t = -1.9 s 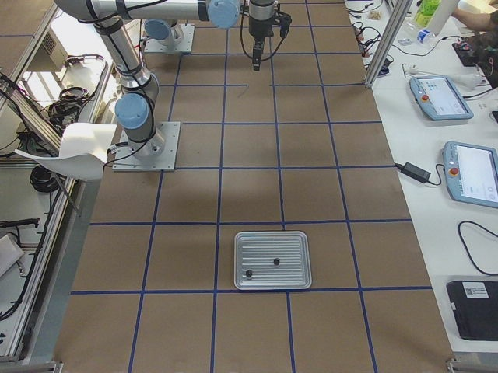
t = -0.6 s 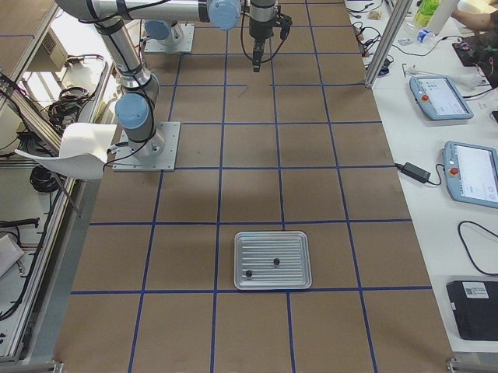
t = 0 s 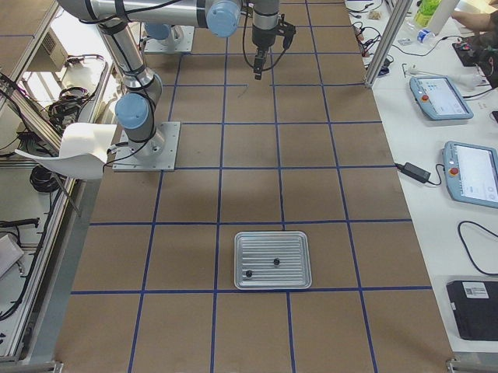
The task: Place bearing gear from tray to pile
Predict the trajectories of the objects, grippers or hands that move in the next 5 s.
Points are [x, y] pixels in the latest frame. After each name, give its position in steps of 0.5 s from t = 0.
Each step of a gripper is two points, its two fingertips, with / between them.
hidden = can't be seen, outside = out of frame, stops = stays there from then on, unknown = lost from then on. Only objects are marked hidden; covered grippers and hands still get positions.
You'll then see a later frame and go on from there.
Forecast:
robot's right gripper: [263, 63]/[258, 79] [267, 83]/[262, 101] [267, 112]/[264, 133] [269, 157]/[272, 180] [268, 199]/[275, 223] [271, 225]/[279, 250] [275, 237]/[282, 262] [277, 243]/[283, 267] [277, 246]/[283, 269] [277, 250]/[281, 267] [277, 252]/[281, 267]

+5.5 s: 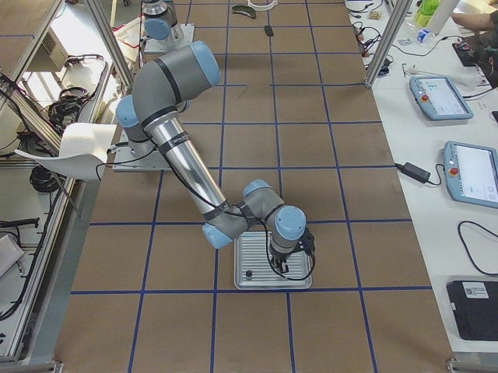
robot's left gripper: outside outside outside outside outside outside outside outside [259, 5]/[261, 16] [249, 35]/[251, 46] [248, 54]/[249, 65]
robot's right gripper: [275, 258]/[277, 264] [270, 251]/[271, 257] [285, 192]/[287, 198] [295, 125]/[295, 130] [283, 86]/[283, 90] [261, 74]/[261, 77] [252, 71]/[252, 74] [261, 65]/[260, 77] [282, 77]/[283, 93] [287, 107]/[289, 124] [284, 146]/[290, 165]

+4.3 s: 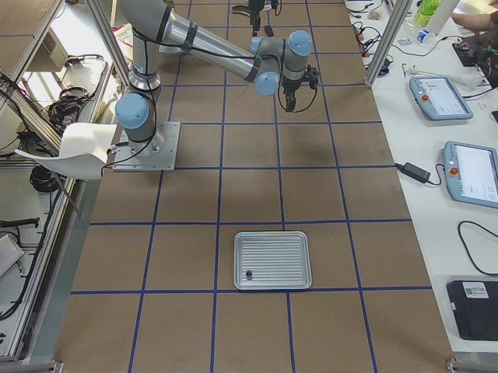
small black bearing gear: hidden hidden [251, 74] [251, 74] [251, 74] [253, 69] [259, 54] [258, 39] [253, 24] [251, 22] [249, 25]
robot's left gripper: [253, 23]/[255, 33] [247, 47]/[248, 58] [249, 60]/[250, 71] [250, 64]/[251, 74] [251, 68]/[252, 73] [253, 68]/[254, 71] [262, 52]/[263, 54] [258, 30]/[258, 33] [253, 17]/[252, 19] stops
robot's right gripper: [285, 93]/[287, 109] [286, 127]/[291, 145] [274, 171]/[283, 192] [258, 208]/[267, 232] [251, 233]/[262, 257] [253, 253]/[264, 276] [255, 262]/[264, 281] [252, 263]/[259, 277] [248, 267]/[254, 278] stops

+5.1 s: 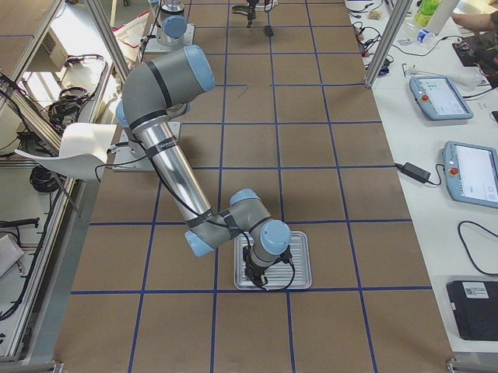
small black bearing gear: [249, 274] hidden hidden hidden hidden hidden hidden hidden hidden [252, 73] [252, 73]
robot's left gripper: [251, 16]/[250, 22] [257, 6]/[255, 17] outside/[265, 9] outside outside outside outside outside outside [257, 18]/[257, 28] [251, 42]/[252, 53]
robot's right gripper: [248, 270]/[251, 277] [249, 270]/[252, 276] [268, 229]/[270, 236] [284, 176]/[285, 182] [275, 128]/[275, 133] [264, 96]/[263, 100] [260, 77]/[259, 81] [255, 71]/[253, 74] [258, 68]/[254, 76] [269, 69]/[266, 84] [268, 75]/[266, 91]

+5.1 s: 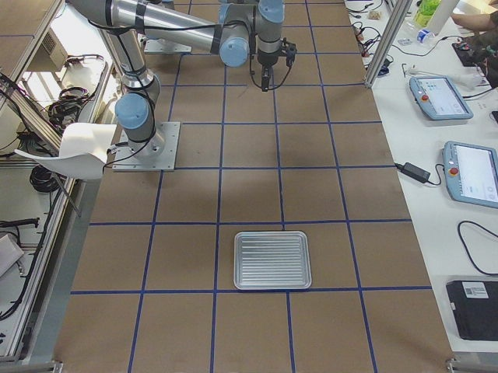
robot's left gripper: [251, 46]/[252, 57] [252, 60]/[253, 71] [253, 65]/[254, 75] [253, 69]/[254, 75] [259, 63]/[259, 66] [260, 42]/[260, 45] [254, 22]/[253, 25] [249, 17]/[248, 20] [249, 16]/[247, 20] [256, 9]/[253, 17] [258, 1]/[257, 10]
robot's right gripper: [267, 73]/[265, 90] [263, 62]/[262, 79] stops

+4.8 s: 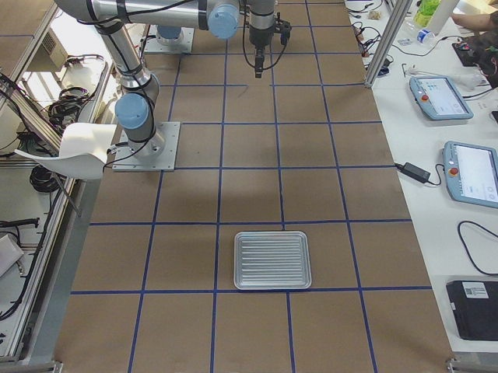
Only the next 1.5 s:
robot's left gripper: [257, 5]/[256, 14] outside/[257, 4] outside outside

